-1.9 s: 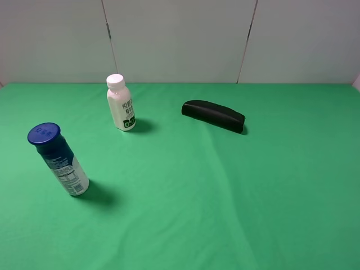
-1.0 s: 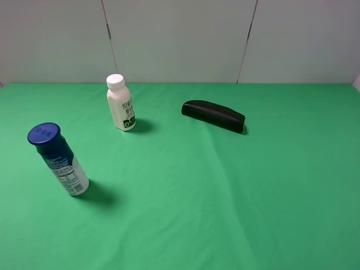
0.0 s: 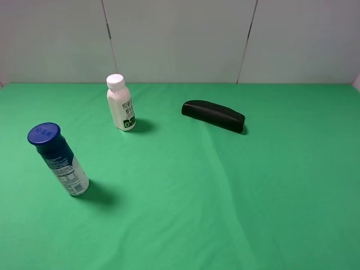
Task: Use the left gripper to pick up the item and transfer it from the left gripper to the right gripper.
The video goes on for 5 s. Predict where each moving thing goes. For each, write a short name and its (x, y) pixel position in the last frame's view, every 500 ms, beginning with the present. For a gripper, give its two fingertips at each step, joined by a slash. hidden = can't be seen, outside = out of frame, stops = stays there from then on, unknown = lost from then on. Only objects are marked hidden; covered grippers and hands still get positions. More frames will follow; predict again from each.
blue and white bottle: (59, 159) (59, 159) (59, 159) (59, 159) (59, 159) (61, 158) (64, 157) (67, 155) (69, 133) (81, 100) (112, 82)
left gripper: outside outside (49, 133)/(0, 132) (65, 141)/(13, 139) (88, 156)/(35, 152) (93, 160)/(43, 155) (89, 155)/(46, 150) (86, 150)/(48, 145) (85, 126)/(49, 120) (96, 92)/(59, 86) (124, 69)/(87, 70)

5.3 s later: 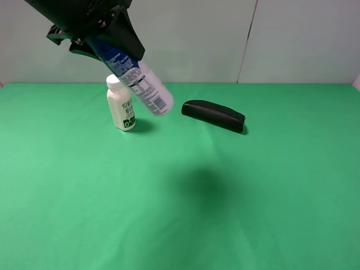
blue and white bottle: (131, 72) (158, 72) (195, 81) (232, 76) (259, 67) (271, 68) (273, 69) (273, 70) (274, 70) (277, 70) (278, 70)
left gripper: (141, 56)/(105, 62) (169, 55)/(133, 62) (206, 65)/(169, 71) (241, 58)/(204, 69) (270, 46)/(228, 64) (287, 46)/(240, 65) (289, 46)/(242, 65) (289, 47)/(242, 66) (294, 40)/(242, 65) (306, 27)/(242, 63) (278, 12)/(215, 44)
right gripper: outside (322, 99)/(347, 64) (276, 97)/(317, 61) (262, 104)/(300, 66) (262, 98)/(301, 61) (257, 99)/(295, 60) (253, 103)/(286, 68) (256, 102)/(282, 72) (257, 102)/(282, 73) stops

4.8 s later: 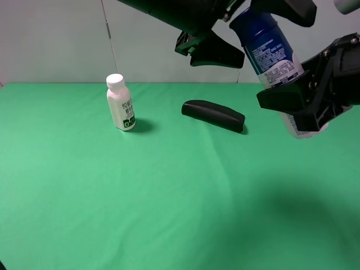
blue and white bottle: (278, 70) (278, 70) (279, 70) (279, 70) (280, 69) (280, 67) (280, 67) (279, 80) (273, 101) (278, 103) (297, 121)
left gripper: (313, 20)/(242, 62) (240, 3)/(186, 25) outside outside outside outside outside outside outside outside outside
right gripper: (259, 101)/(282, 75) (259, 101)/(282, 75) (259, 100)/(282, 75) (259, 100)/(282, 75) (258, 99)/(282, 75) (258, 97)/(282, 75) (258, 96)/(281, 75) (257, 105)/(279, 87) (254, 120)/(276, 106) (262, 119)/(285, 109) (282, 134)/(307, 127)

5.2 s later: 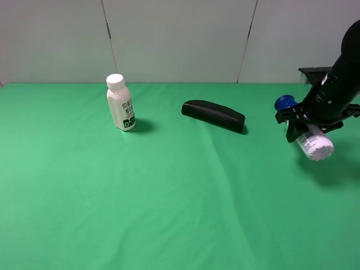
blue and white bottle: (305, 129) (299, 140) (294, 147) (292, 148) stops
right gripper: (290, 141)/(315, 134) (285, 152)/(310, 145) (279, 158)/(308, 152) (274, 159)/(311, 154) (278, 148)/(318, 143) (287, 125)/(331, 122) outside outside outside outside outside

